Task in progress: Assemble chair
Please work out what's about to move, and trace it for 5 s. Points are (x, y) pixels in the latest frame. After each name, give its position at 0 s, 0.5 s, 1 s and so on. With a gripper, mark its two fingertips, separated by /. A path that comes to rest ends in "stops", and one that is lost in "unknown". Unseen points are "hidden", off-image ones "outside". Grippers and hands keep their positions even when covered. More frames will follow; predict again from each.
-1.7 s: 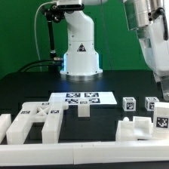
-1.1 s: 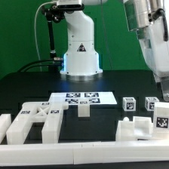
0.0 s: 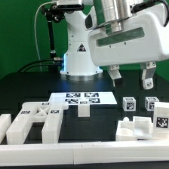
white chair leg: (84, 108) (84, 108) (84, 108) (84, 108) (84, 108) (84, 108) (84, 108) (84, 108) (83, 108) (83, 107) (87, 86)
gripper: (120, 88)/(144, 89) (107, 99)/(138, 100) (94, 106)/(125, 104) (74, 108)/(103, 106) (76, 101)/(104, 99) (75, 102)/(102, 100) (73, 104)/(99, 102) (72, 109)/(97, 108) (74, 110)/(93, 109) (77, 110)/(88, 109) (81, 86)/(93, 85)

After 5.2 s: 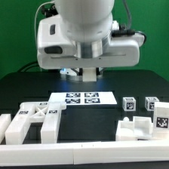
white chair leg: (89, 72) (104, 74) (134, 73) (139, 82) (139, 93) (132, 101) (129, 108) (128, 113) (127, 115) (127, 118) (127, 118)
white chair leg: (162, 121) (162, 121) (162, 121) (162, 121) (162, 121) (162, 121) (162, 121) (164, 121) (163, 119) (162, 118) (161, 118)
gripper: (82, 74)/(95, 74) (99, 73)/(113, 73) (128, 67)/(144, 67) (131, 76)/(147, 75) (132, 84)/(147, 82) (123, 88)/(139, 87) (122, 94)/(138, 94) (120, 100)/(136, 99) (119, 106)/(135, 105) (114, 106)/(140, 106) (110, 106)/(144, 106)

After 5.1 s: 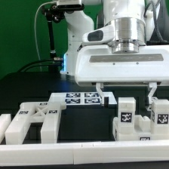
white chair leg: (127, 118) (127, 118) (127, 118) (127, 118) (128, 118) (132, 120) (136, 122) stops
white chair seat: (142, 131) (142, 131) (142, 131) (143, 131) (143, 131) (148, 133) (151, 134) stops
white chair leg: (161, 118) (161, 118) (161, 118) (162, 118) (163, 118) (167, 120) (167, 121) stops
gripper: (110, 106)/(144, 106) (109, 104)/(144, 104) (109, 104)/(144, 103) (112, 108)/(141, 108) (121, 108)/(135, 109) (124, 109)/(132, 112) (130, 109)/(134, 113) (125, 111)/(150, 118) (122, 112)/(156, 116) (130, 113)/(150, 114) (134, 112)/(148, 115)

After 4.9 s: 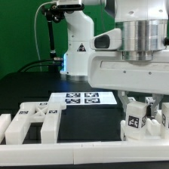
white chair leg: (136, 122) (132, 123) (135, 123) (135, 123) (135, 123) (135, 122) (135, 122) (135, 123) stops
gripper: (133, 113)/(148, 115) (136, 114)/(144, 119) (138, 114)/(147, 120) (126, 112)/(157, 117) (121, 114)/(158, 115) (129, 114)/(145, 116) (130, 112)/(141, 116) (136, 112)/(139, 117) (126, 112)/(152, 119) (119, 115)/(154, 118) (120, 118)/(152, 118)

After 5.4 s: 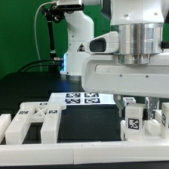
white chair leg: (134, 123) (133, 123) (132, 122) (132, 122) (130, 121) stops
white chair seat: (151, 134) (149, 133) (149, 133) (148, 133) stops
white chair leg: (167, 121) (167, 119) (167, 120) (167, 121) (166, 121) stops
gripper: (128, 117)/(144, 118) (130, 116)/(140, 120) (133, 115)/(137, 121) (133, 114)/(132, 120) (135, 110)/(133, 121) (148, 85)/(152, 92) (147, 86)/(152, 93) (143, 76)/(157, 80) (135, 76)/(158, 77) (130, 78)/(160, 78) (111, 96)/(144, 95)

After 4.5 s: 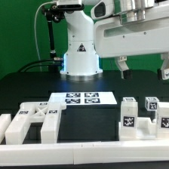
white chair leg: (129, 121) (129, 121) (126, 121) (120, 121) (120, 121) (119, 121) (121, 120) (121, 114) (116, 100) (111, 85) (111, 80)
white chair seat: (147, 133) (147, 133) (144, 133) (138, 133) (138, 133) (137, 133) (139, 133) (138, 128) (133, 116) (129, 104) (128, 98)
white chair leg: (165, 121) (165, 121) (163, 121) (157, 122) (157, 122) (157, 122) (158, 121) (158, 116) (154, 101) (149, 86) (149, 81)
gripper: (130, 78)/(160, 78) (111, 96)/(144, 95) (107, 100)/(141, 98) (94, 120)/(126, 122) (100, 129)/(131, 131) (105, 130)/(125, 131) (114, 130)/(116, 130) (114, 130)/(116, 130) (96, 120)/(98, 120) (100, 99)/(102, 99) (101, 90)/(103, 90)

